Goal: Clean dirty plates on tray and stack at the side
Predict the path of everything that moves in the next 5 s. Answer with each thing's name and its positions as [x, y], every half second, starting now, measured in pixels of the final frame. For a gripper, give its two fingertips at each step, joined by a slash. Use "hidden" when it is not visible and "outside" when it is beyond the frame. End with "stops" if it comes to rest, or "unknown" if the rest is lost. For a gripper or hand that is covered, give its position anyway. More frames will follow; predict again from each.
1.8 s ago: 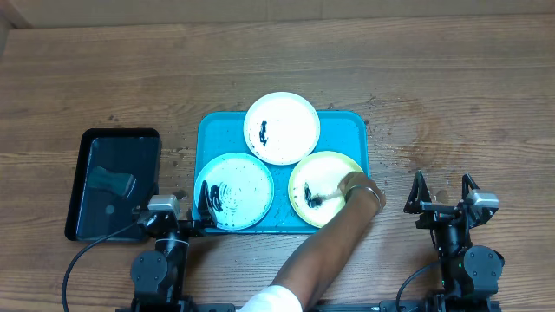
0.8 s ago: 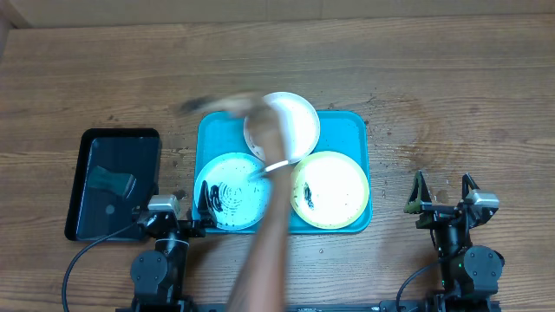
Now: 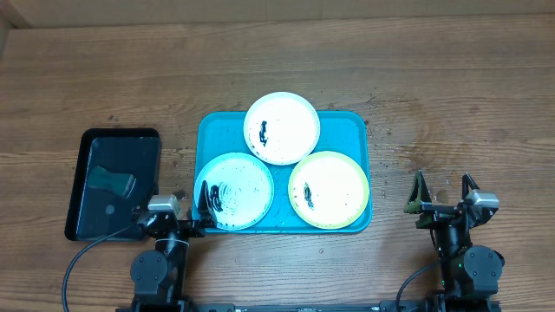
robot's left gripper: [157, 184]/[202, 182] [157, 184]/[202, 182] [157, 184]/[202, 182] [157, 184]/[202, 182] [157, 184]/[202, 182] [157, 184]/[202, 182] [157, 184]/[202, 182] [157, 184]/[202, 182] [157, 184]/[202, 182] [158, 180]/[203, 178] [134, 166]/[188, 168]

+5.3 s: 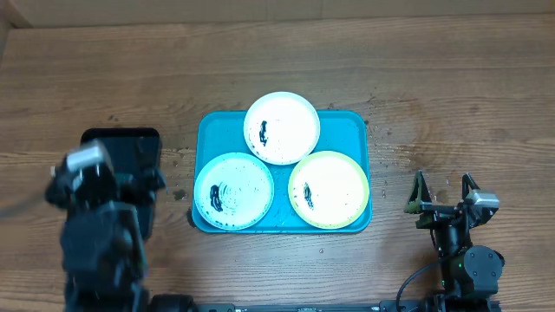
robot's left gripper: [72, 155]/[133, 136] [78, 142]/[123, 114] [90, 195]/[110, 153] [112, 202]/[129, 166] [125, 200]/[137, 177] [129, 189]/[131, 186] [116, 190]/[126, 173] [107, 196]/[126, 163] [99, 190]/[119, 158] [107, 173]/[108, 173] [115, 199]/[135, 165]

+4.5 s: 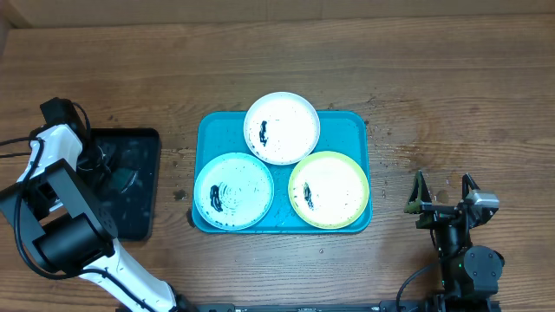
green sponge: [114, 177] [113, 176] [112, 175] [108, 174] [99, 172] [99, 166] [103, 162] [106, 160] [110, 157] [110, 166] [111, 171]
robot's left gripper: [107, 173]/[108, 173] [115, 199]/[135, 165] [130, 181]/[130, 180] [102, 192]/[122, 159] [113, 178]/[114, 178] [105, 174]/[105, 173] [125, 166]/[125, 166] [127, 157]/[127, 157] [122, 156]/[122, 156] [122, 155]/[122, 155] [132, 174]/[132, 174]

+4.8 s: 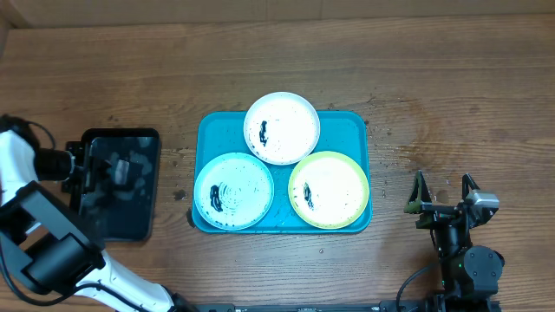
green sponge: [110, 171] [111, 172] [112, 173] [116, 176] [123, 180] [101, 161] [184, 166] [246, 179] [248, 185] stops
robot's left gripper: [118, 171]/[118, 171] [119, 159]/[119, 159] [130, 182]/[130, 182] [126, 187]/[126, 187] [111, 169]/[111, 169] [104, 161]/[104, 161] [169, 155]/[170, 155] [248, 178]/[249, 178] [234, 188]/[263, 180] [205, 141]/[248, 128] [193, 130]/[236, 115]
robot's right gripper: [419, 173]/[464, 176] [419, 173]/[464, 176] [419, 173]/[464, 176] [419, 173]/[464, 176] [419, 173]/[464, 176] [419, 173]/[464, 176] [419, 173]/[464, 176] [419, 173]/[464, 176] [419, 173]/[464, 176] [419, 173]/[464, 176] [425, 180]/[474, 163]

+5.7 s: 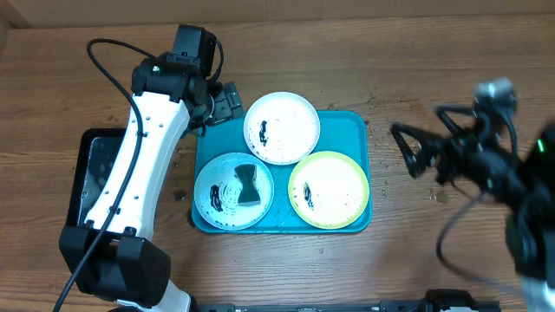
robot's left gripper: [189, 127]/[232, 110] [173, 130]/[204, 114] [167, 134]/[205, 112] [174, 136]/[200, 121] [190, 156]/[217, 142] [198, 154]/[225, 142] [216, 172]/[237, 162] [227, 186]/[250, 177] [232, 189]/[255, 180] [237, 187]/[250, 182] [244, 190]/[245, 190]
robot's right gripper: [391, 125]/[430, 106] [308, 144]/[323, 141] [265, 171]/[279, 167] [265, 167]/[280, 163] [269, 171]/[281, 169] [267, 185]/[278, 183] [270, 184]/[273, 183] stops

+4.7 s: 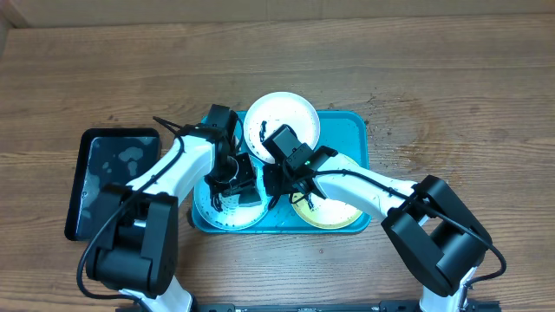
green sponge: [247, 185] [231, 190] [214, 195] [222, 184] [225, 193] [225, 193] [226, 194] [214, 205] [222, 187] [224, 189] [209, 187]
robot's left gripper: [243, 191]/[252, 187] [239, 194]/[239, 194] [208, 198]/[209, 198] [226, 180]/[226, 180] [218, 197]/[230, 193] [215, 188]/[232, 183] [226, 192]/[229, 190] [205, 211]/[205, 211] [205, 184]/[205, 183] [232, 188]/[232, 188] [196, 202]/[196, 202]

